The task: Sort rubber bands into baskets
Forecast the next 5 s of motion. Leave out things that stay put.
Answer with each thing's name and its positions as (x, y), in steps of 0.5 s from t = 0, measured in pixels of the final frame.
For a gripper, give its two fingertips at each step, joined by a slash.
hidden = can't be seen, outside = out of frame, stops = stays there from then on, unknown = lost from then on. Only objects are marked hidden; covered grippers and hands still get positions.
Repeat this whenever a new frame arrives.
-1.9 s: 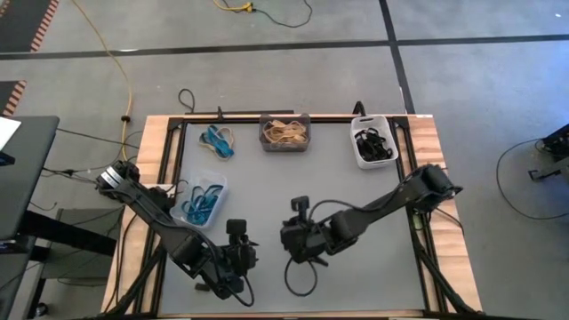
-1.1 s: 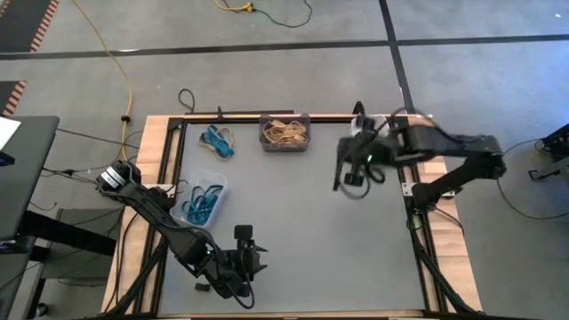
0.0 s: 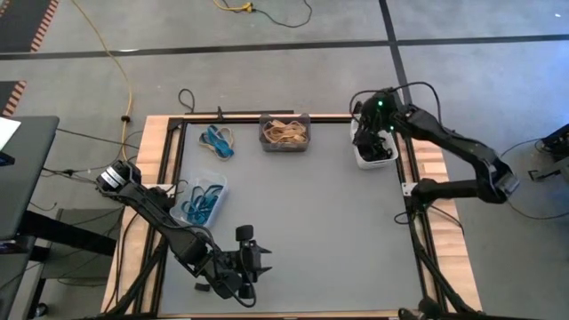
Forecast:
robot's left gripper: (271, 252)/(272, 266) (271, 252)/(272, 265) (271, 253)/(272, 266) (270, 254)/(270, 268) (269, 258)/(269, 271) (265, 260)/(265, 273) (250, 277)/(249, 290) (216, 296)/(215, 309) (205, 289)/(205, 302) (206, 283)/(205, 295) (207, 286)/(207, 286)
robot's right gripper: (362, 118)/(362, 118) (370, 115)/(371, 115) (371, 145)/(371, 145) (377, 146)/(378, 145) (375, 152)/(379, 148) (376, 159)/(385, 149) (373, 155)/(381, 145) (357, 168)/(362, 156) (342, 186)/(342, 172) (327, 204)/(326, 189) (317, 221)/(314, 206)

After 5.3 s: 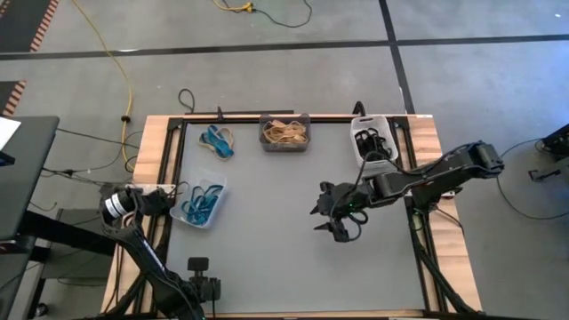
short black rubber band: hidden hidden (238, 280) (262, 263) (272, 258) (276, 257) (281, 256) (290, 254) (295, 253) (300, 252) (309, 242)
robot's left gripper: (208, 286)/(208, 286) (219, 284)/(219, 284) (241, 275)/(241, 275) (265, 257)/(265, 257) (283, 251)/(283, 251) (279, 252)/(279, 252) (284, 252)/(284, 252) (296, 250)/(296, 250) (296, 250)/(296, 250) (304, 246)/(304, 246) (313, 233)/(313, 233)
robot's right gripper: (314, 229)/(311, 214) (314, 233)/(311, 218) (308, 257)/(301, 242) (301, 273)/(292, 258) (297, 273)/(288, 257) (300, 274)/(291, 258) (300, 273)/(291, 258) (300, 267)/(292, 252) (307, 257)/(300, 241) (313, 241)/(307, 225) (311, 243)/(303, 228)

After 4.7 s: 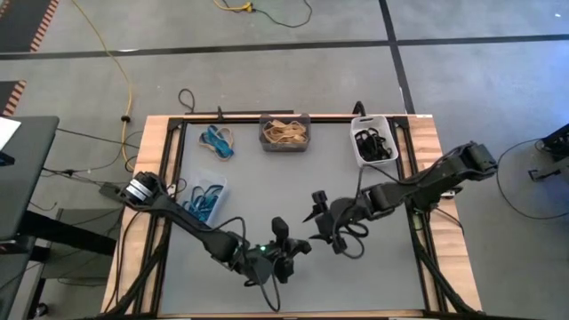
short black rubber band: (305, 246) (312, 239) (313, 237) (312, 236) (327, 217) (359, 174) (362, 159) (365, 143) stops
robot's left gripper: (308, 241)/(308, 241) (315, 233)/(315, 233) (316, 234)/(316, 234) (312, 233)/(312, 235) (300, 233)/(301, 242) (295, 250)/(295, 260) stops
robot's right gripper: (310, 238)/(304, 223) (311, 244)/(303, 229) (308, 240)/(305, 234) (310, 234)/(309, 233) (323, 216)/(323, 216) (355, 173)/(355, 173) (373, 126)/(373, 125) (380, 108)/(380, 108) (372, 126)/(373, 126) (368, 134)/(371, 132) (370, 127)/(378, 121)

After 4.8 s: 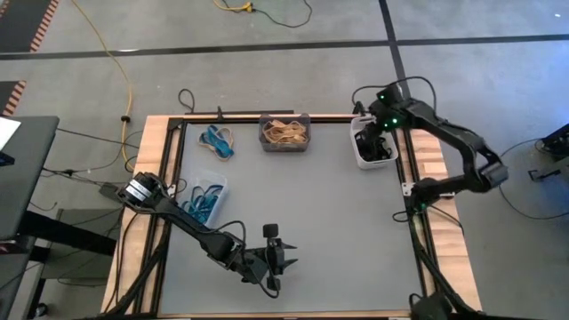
robot's left gripper: (297, 248)/(297, 258) (296, 248)/(296, 258) (295, 248)/(296, 258) (295, 248)/(296, 258) (295, 248)/(296, 258) (296, 247)/(296, 257) (286, 209)/(290, 216) (270, 156)/(274, 164) (229, 134)/(234, 140) (227, 137)/(232, 143) (217, 138)/(221, 144)
robot's right gripper: (369, 130)/(377, 124) (365, 134)/(372, 128) (358, 156)/(363, 147) (350, 177)/(353, 166) (339, 194)/(340, 182) (323, 204)/(323, 192) (311, 200)/(312, 187) (311, 208)/(314, 196) (310, 215)/(313, 203) (308, 215)/(311, 203) (302, 208)/(304, 196)

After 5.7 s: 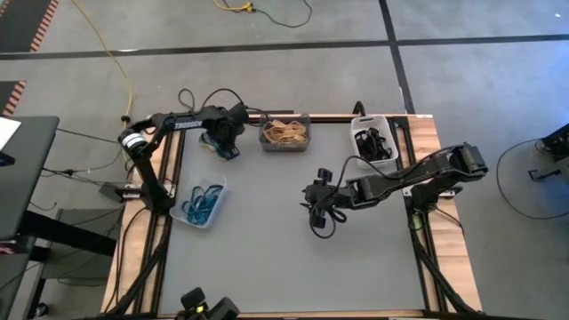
tan rubber band: (220, 143) (220, 143) (221, 142) (229, 140) hidden (269, 127) (279, 130) (284, 132) stops
robot's left gripper: (222, 140)/(225, 146) (227, 139)/(227, 139) (222, 139)/(222, 139) (236, 129)/(236, 129) (236, 125)/(236, 125) (258, 114)/(258, 114) (275, 115)/(275, 115) (280, 118)/(280, 118) (278, 123)/(280, 129) (264, 112)/(268, 121) (243, 120)/(247, 129)
robot's right gripper: (301, 203)/(303, 191) (301, 203)/(303, 191) (304, 206)/(306, 194) (305, 211)/(307, 199) (305, 210)/(307, 198) (305, 210)/(307, 198) (307, 218)/(309, 206) (308, 223)/(310, 212) (308, 224)/(310, 212) (307, 219)/(309, 208) (301, 212)/(302, 201)

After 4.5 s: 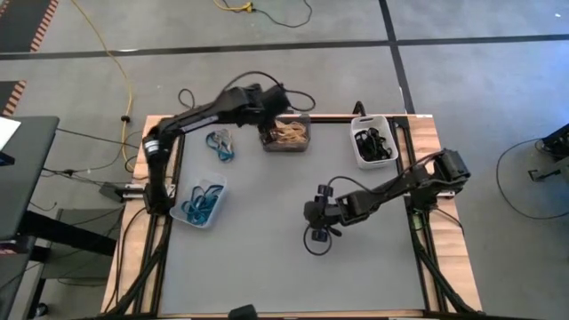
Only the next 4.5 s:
robot's left gripper: (264, 112)/(268, 121) (243, 120)/(247, 129) (228, 144)/(231, 152) (224, 150)/(228, 156) (220, 152)/(220, 154) (227, 150)/(227, 150) (223, 150)/(228, 159) (223, 156)/(224, 159) (222, 146)/(222, 147) (232, 125)/(232, 125)
robot's right gripper: (307, 219)/(309, 208) (301, 212)/(302, 201) (297, 209)/(298, 197) (298, 211)/(299, 199) stops

